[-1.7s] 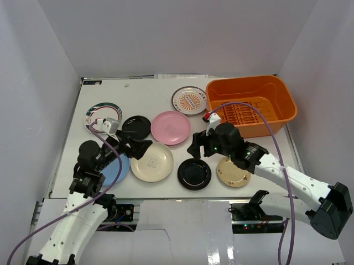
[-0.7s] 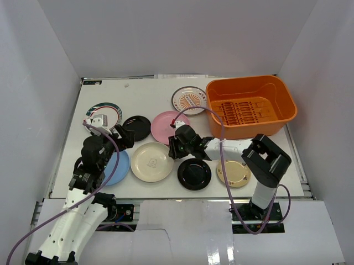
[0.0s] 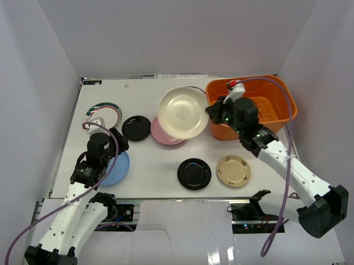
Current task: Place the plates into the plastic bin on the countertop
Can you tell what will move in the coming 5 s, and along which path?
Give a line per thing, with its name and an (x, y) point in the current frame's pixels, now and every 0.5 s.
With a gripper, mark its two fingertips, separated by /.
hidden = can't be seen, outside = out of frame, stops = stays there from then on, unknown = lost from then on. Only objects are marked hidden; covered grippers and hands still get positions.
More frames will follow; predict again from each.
cream plate: (183, 113) (207, 112) (231, 112) (239, 112) (239, 112) (239, 112) (239, 112) (239, 112) (239, 112) hidden hidden
pink plate: (170, 128) (170, 128) (170, 128) (170, 128) (170, 128) (171, 128) (182, 111) (227, 98) (243, 106) (241, 112) (241, 112)
blue plate: (109, 167) (109, 167) (109, 167) (109, 167) (111, 167) (112, 168) (112, 168) (113, 168) (112, 168) (118, 165) (131, 163)
robot's left gripper: (115, 143)/(126, 138) (116, 151)/(128, 144) (118, 160)/(129, 152) (119, 163)/(128, 156) (121, 161)/(128, 155) (120, 157)/(129, 151) (122, 159)/(130, 154) (125, 159)/(133, 155) (128, 156)/(131, 155) (134, 157)/(136, 156) (152, 161)/(153, 161)
robot's right gripper: (206, 109)/(206, 109) (259, 102)/(259, 102) (253, 106)/(259, 108) (211, 99)/(219, 97) (173, 148)/(179, 136) (169, 147)/(171, 143) (171, 131)/(171, 131) (228, 96)/(228, 96) (225, 107)/(233, 105) (199, 112)/(213, 106) (164, 141)/(177, 134)

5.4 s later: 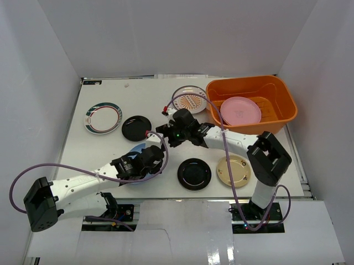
blue plate: (142, 163) (142, 163) (148, 142) (207, 93) (240, 103) (242, 109) stops
white plate with orange sunburst: (190, 100) (190, 100) (190, 100) (190, 100) (190, 100) (190, 100) (190, 100) (190, 100) (187, 101) (184, 99) (221, 77)
robot's left gripper: (159, 163)/(160, 163) (162, 163)/(163, 163) (151, 152)/(169, 154) (143, 120)/(160, 116) (115, 121)/(127, 109) (95, 142)/(100, 126) (97, 145)/(102, 131) (98, 139)/(102, 126) (97, 137)/(101, 125) (97, 136)/(101, 126) (97, 133)/(100, 127)
robot's right gripper: (155, 148)/(167, 142) (155, 150)/(156, 150) (163, 129)/(163, 129) (250, 84)/(250, 84) (266, 105)/(266, 105) (257, 99)/(269, 106) (183, 102)/(193, 95) (182, 121)/(189, 110) (182, 112)/(185, 108) (162, 113)/(163, 113) (197, 76)/(197, 75)

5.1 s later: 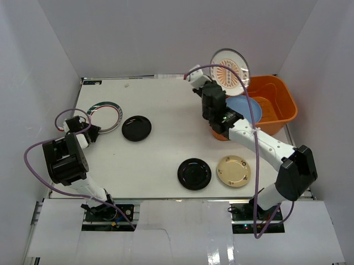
white plate with orange sunburst: (230, 72) (241, 96) (239, 110) stops
white plate with green and red rim: (103, 118) (105, 117) (106, 117) (106, 117) (114, 105) (150, 116) (177, 112) (229, 94) (245, 109) (245, 111) (243, 114)
robot's left gripper: (98, 133)/(99, 128) (98, 132)/(99, 129) (98, 131)/(99, 129) (94, 125)/(94, 125) (102, 115)/(102, 115) (132, 123)/(132, 123) (143, 131)/(145, 128) (165, 154)/(174, 153) (172, 170)/(184, 172) (179, 168)/(185, 170) (183, 167)/(183, 167)
robot's right gripper: (213, 81)/(214, 81) (229, 106)/(230, 105) (217, 110)/(234, 105) (176, 130)/(190, 120) (160, 132)/(172, 124) (170, 113)/(184, 111) (177, 113)/(177, 113) (258, 92)/(259, 93) (257, 105)/(263, 110) (258, 111)/(271, 121) (253, 144)/(265, 153)

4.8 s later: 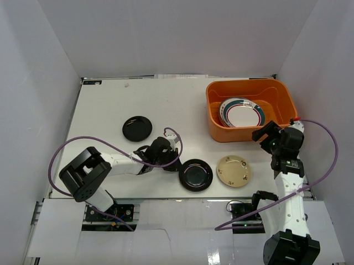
glossy black plate: (196, 175) (193, 169) (194, 150) (215, 115) (235, 98) (239, 110) (244, 114) stops
small tan patterned plate: (233, 171) (232, 171) (218, 168) (209, 169) (207, 169) (207, 169) (210, 146) (230, 94) (247, 102) (244, 113) (244, 113)
robot's left gripper: (183, 168)/(183, 168) (180, 164)/(180, 164) (179, 147)/(179, 147) (194, 113)/(194, 113) (221, 93)/(221, 93) (224, 102)/(231, 102) (211, 83)/(228, 84) (121, 121)/(133, 111) (118, 137)/(127, 127) (125, 136)/(127, 134) (126, 129)/(126, 129)
robot's right gripper: (254, 132)/(267, 142) (244, 159)/(255, 169) (232, 167)/(234, 169) (223, 171)/(223, 171) (222, 169)/(222, 169) (222, 170)/(222, 170) (225, 149)/(225, 149) (248, 97)/(249, 97) (260, 106)/(261, 107) (254, 101)/(264, 109) (178, 125)/(192, 123)

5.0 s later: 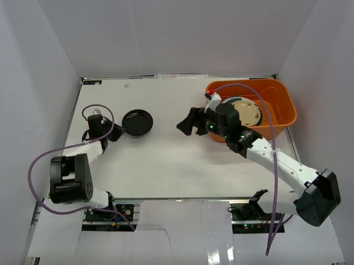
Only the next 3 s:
small black plate: (137, 123) (146, 119) (158, 123) (226, 101) (250, 101) (244, 113) (244, 112)
robot's left gripper: (126, 129)/(126, 129) (133, 126)/(133, 126) (136, 132)/(136, 132) (135, 137)/(144, 136) (137, 141)/(149, 145) (136, 142)/(148, 144) (136, 140)/(148, 141)
robot's right gripper: (178, 125)/(192, 123) (159, 132)/(173, 129) (162, 126)/(163, 125) (237, 89)/(237, 90) (257, 111)/(258, 111) (251, 105)/(263, 115) (251, 105)/(263, 115)

